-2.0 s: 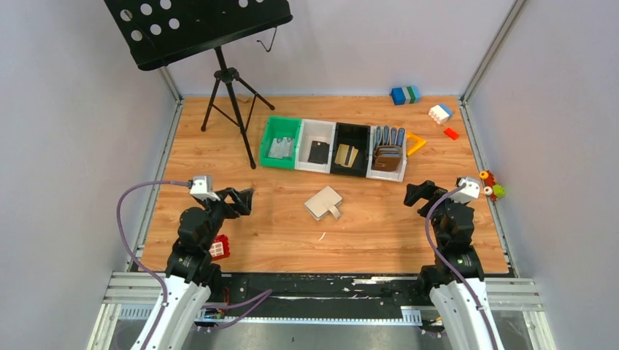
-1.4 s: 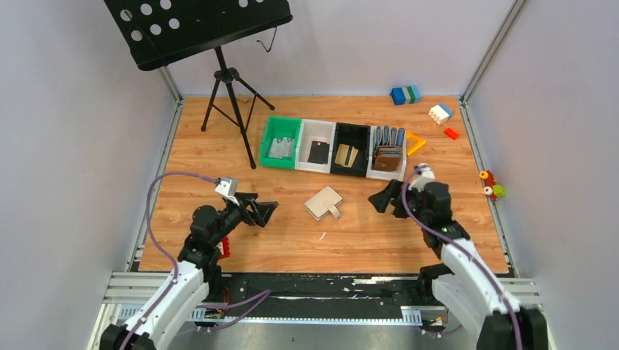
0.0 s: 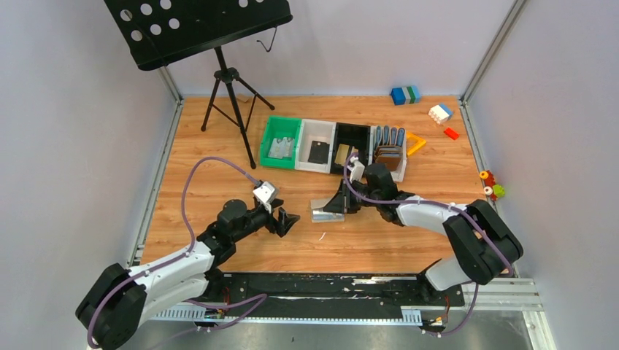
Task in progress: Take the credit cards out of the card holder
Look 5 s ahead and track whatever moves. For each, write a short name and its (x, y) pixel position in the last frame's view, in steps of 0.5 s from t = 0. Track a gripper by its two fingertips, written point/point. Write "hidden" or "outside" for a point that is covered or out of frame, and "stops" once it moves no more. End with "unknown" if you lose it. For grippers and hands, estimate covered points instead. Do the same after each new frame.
beige card holder: (327, 211) (328, 217) (327, 218) (323, 222) (321, 220) (322, 221) (320, 219) (316, 217) (311, 220) stops
robot's left gripper: (284, 202)/(300, 216) (295, 205)/(310, 224) (307, 203)/(317, 223) (314, 212)/(314, 212) (303, 207)/(303, 207) (304, 213)/(305, 213) (303, 212)/(304, 212) (300, 212)/(302, 213) (295, 227)/(298, 229) (293, 227)/(301, 231) (291, 230)/(307, 239)
robot's right gripper: (324, 208)/(324, 208) (326, 207)/(326, 207) (324, 215)/(324, 215) (316, 214)/(324, 212) (334, 214)/(352, 211) (338, 226)/(354, 228) (333, 234)/(345, 236) (324, 227)/(338, 229) (322, 223)/(335, 224) (314, 225)/(325, 226) (305, 223)/(319, 226)

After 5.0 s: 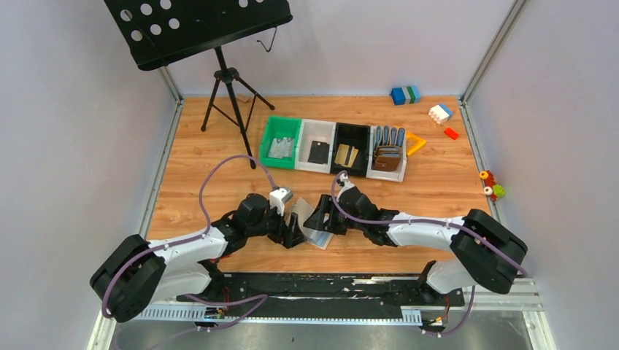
robot's left gripper: (291, 229)/(307, 239) (291, 223)/(311, 237) (291, 225)/(311, 238) (297, 226)/(314, 237) (295, 226)/(311, 234) (296, 226)/(310, 231) (298, 226)/(307, 229) stops
robot's right gripper: (305, 224)/(319, 226) (321, 220)/(336, 226) (313, 227)/(323, 233) (308, 225)/(315, 229) (306, 222)/(312, 225) (305, 223)/(312, 225) (305, 221)/(313, 225) (306, 220)/(316, 224) (310, 220)/(317, 223) (313, 221)/(317, 223) (308, 218)/(308, 218)

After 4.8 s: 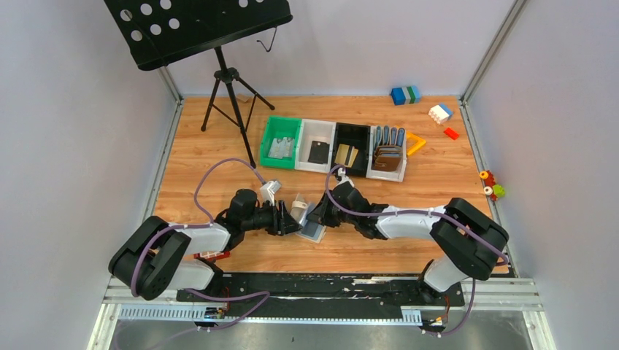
beige card holder: (309, 219) (307, 219) (307, 219) (308, 219) (308, 219) (308, 219) (305, 217) (305, 217) (304, 217) (300, 216) (297, 215)
robot's left gripper: (296, 227)/(303, 228) (290, 226)/(304, 230) (290, 227)/(297, 229) (295, 228)/(295, 228) (296, 231)/(296, 231) (297, 229)/(297, 229) (296, 228)/(297, 228) (295, 228)/(295, 228) (295, 228)/(295, 228) (284, 226)/(298, 227) (276, 221)/(292, 222)
robot's right gripper: (307, 217)/(308, 217) (302, 216)/(302, 216) (296, 219)/(296, 219) (301, 216)/(305, 217) (322, 229)/(339, 234) (314, 229)/(326, 235) (309, 225)/(318, 230) (304, 223)/(321, 232) (308, 225)/(318, 230) (312, 219)/(313, 219) (304, 215)/(312, 218)

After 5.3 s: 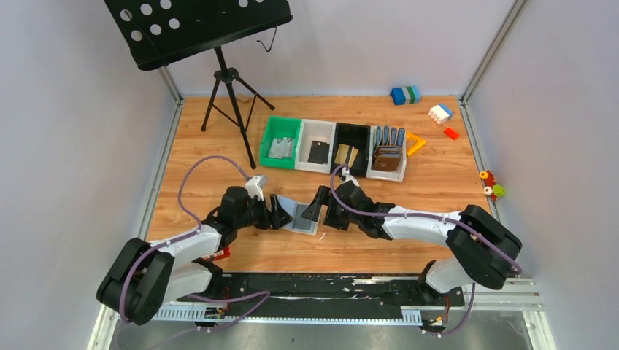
beige card holder: (296, 215) (294, 216) (293, 216) (293, 216) (291, 215) (289, 214) (287, 213) (281, 213) (274, 213) stops
robot's left gripper: (276, 218)/(292, 218) (260, 201)/(277, 201) (279, 211)/(279, 211) (278, 216)/(278, 216) (279, 213)/(279, 213) (283, 213)/(283, 213) (284, 214)/(284, 214) (284, 215)/(284, 215) (280, 217)/(284, 218) (250, 205)/(275, 207) (234, 202)/(258, 198)
robot's right gripper: (303, 215)/(323, 220) (312, 210)/(332, 214) (313, 214)/(335, 218) (303, 218)/(324, 224) (294, 214)/(310, 222) (291, 213)/(307, 221) (285, 211)/(304, 220) (281, 206)/(299, 215) (279, 204)/(296, 212) (296, 206)/(317, 212) (299, 213)/(322, 217)

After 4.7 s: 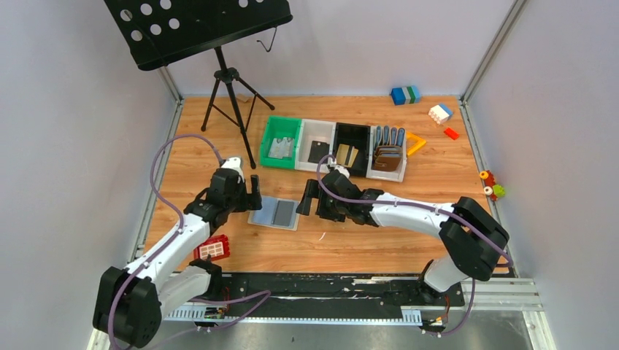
beige card holder: (274, 213) (274, 213) (287, 214) (295, 215) (297, 214) (295, 213) (293, 214) stops
robot's left gripper: (234, 201)/(260, 198) (244, 207)/(262, 203) (261, 209)/(269, 207) (270, 214)/(277, 213) (273, 214)/(279, 213) (266, 215)/(281, 213) (256, 213)/(278, 210) (264, 211)/(280, 210) (271, 206)/(281, 206) (275, 205)/(283, 205) (276, 205)/(284, 205)
robot's right gripper: (299, 210)/(322, 214) (295, 213)/(317, 217) (294, 218)/(315, 221) (307, 224)/(328, 229) (302, 219)/(320, 224) (303, 219)/(318, 223) (309, 217)/(328, 219) (303, 216)/(320, 216) (303, 217)/(316, 217) (296, 217)/(309, 220) (291, 216)/(305, 220)

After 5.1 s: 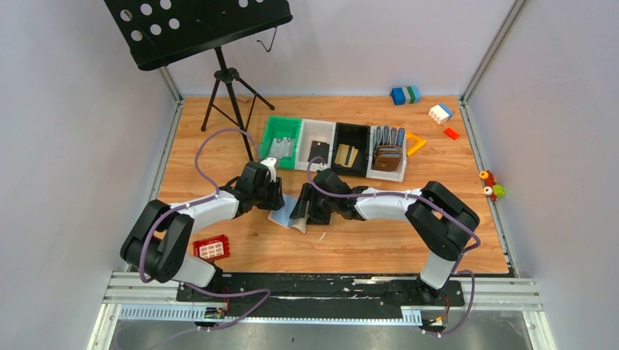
beige card holder: (289, 214) (289, 215) (293, 214) (296, 209) (296, 207) (297, 212) (300, 216) (303, 218) stops
robot's left gripper: (276, 205)/(285, 206) (268, 215)/(284, 217) (271, 210)/(288, 216) (283, 207)/(298, 229) (292, 212)/(303, 233) (293, 216)/(293, 216) (295, 222)/(295, 222) (297, 225)/(297, 225) (299, 228)/(299, 228) (299, 227)/(303, 237) (279, 211)/(299, 229)
robot's right gripper: (292, 216)/(305, 220) (299, 218)/(301, 219) (302, 215)/(304, 216) (304, 211)/(306, 212) (304, 208)/(306, 209) (297, 207)/(312, 216) (301, 212)/(320, 224) (304, 208)/(319, 223) (307, 211)/(319, 223) (316, 218)/(316, 218) (314, 215)/(315, 215)

